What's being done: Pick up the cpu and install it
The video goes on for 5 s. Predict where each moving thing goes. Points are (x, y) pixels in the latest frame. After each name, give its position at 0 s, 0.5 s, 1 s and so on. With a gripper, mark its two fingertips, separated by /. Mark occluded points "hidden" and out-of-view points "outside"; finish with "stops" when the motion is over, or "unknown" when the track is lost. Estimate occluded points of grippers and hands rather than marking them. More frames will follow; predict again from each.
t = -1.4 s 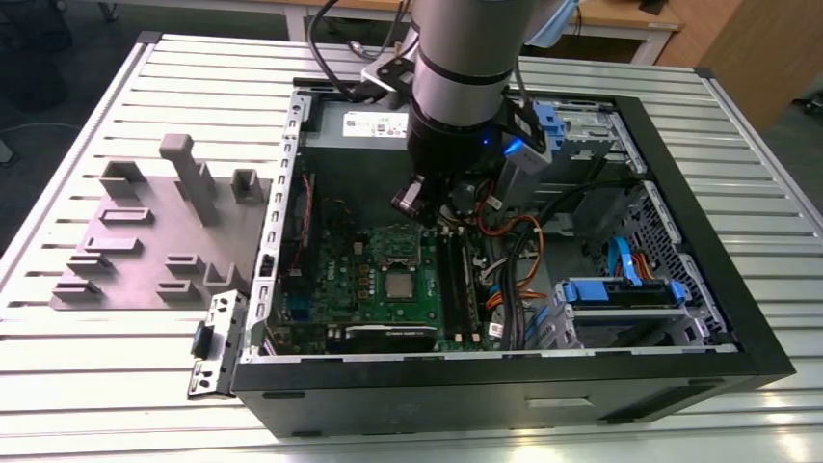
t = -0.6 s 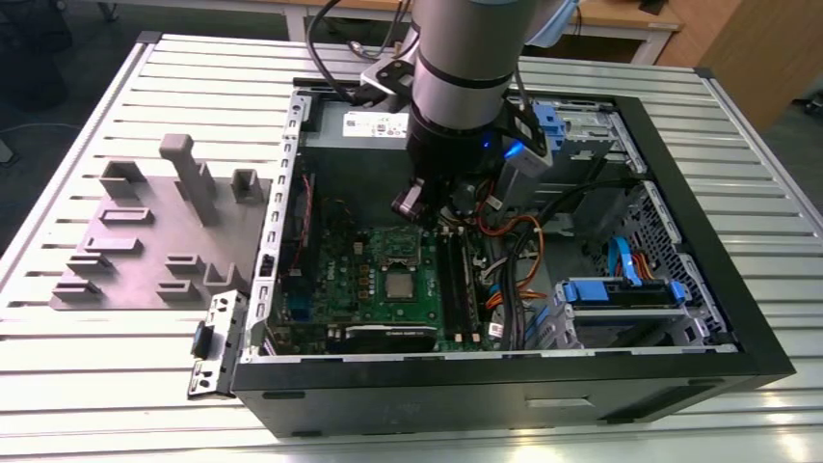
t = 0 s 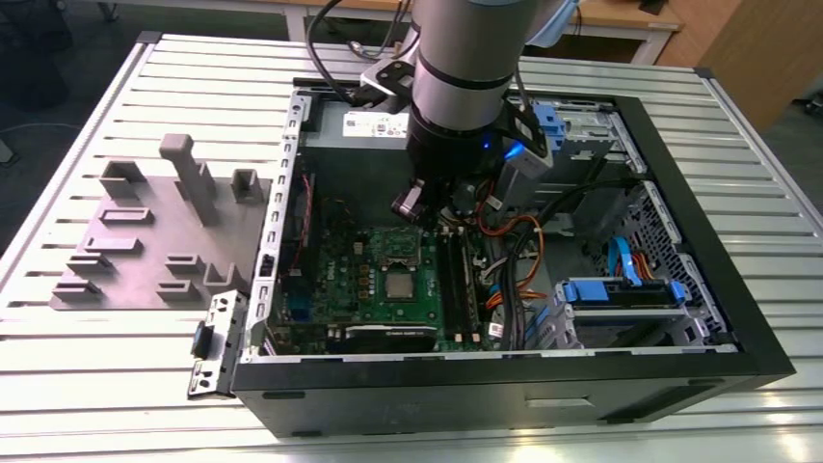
metal CPU socket cover: (400, 250) (400, 250) (400, 251) (400, 252) (400, 253) (400, 254) (400, 254) (400, 256) (400, 258) (400, 269) (400, 287)

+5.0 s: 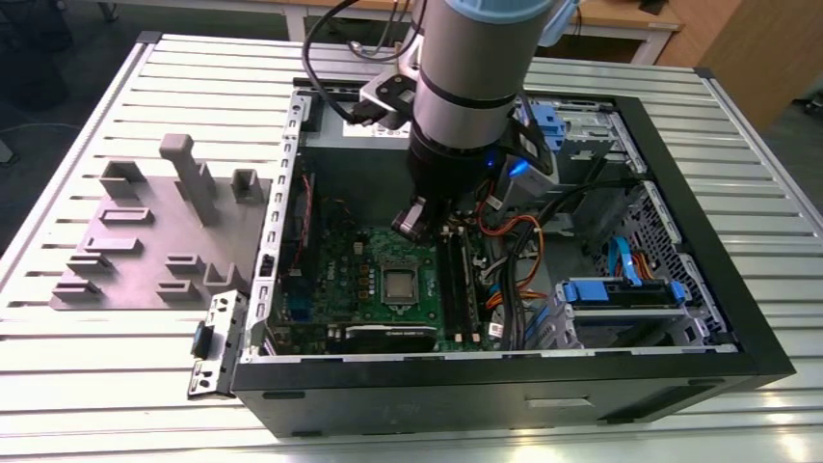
gripper: (432, 243)/(432, 243) (432, 245)/(432, 245) (432, 245)/(432, 245) (432, 245)/(432, 245) (431, 246)/(430, 247) (424, 251)/(423, 251) (420, 259)/(420, 260) stops

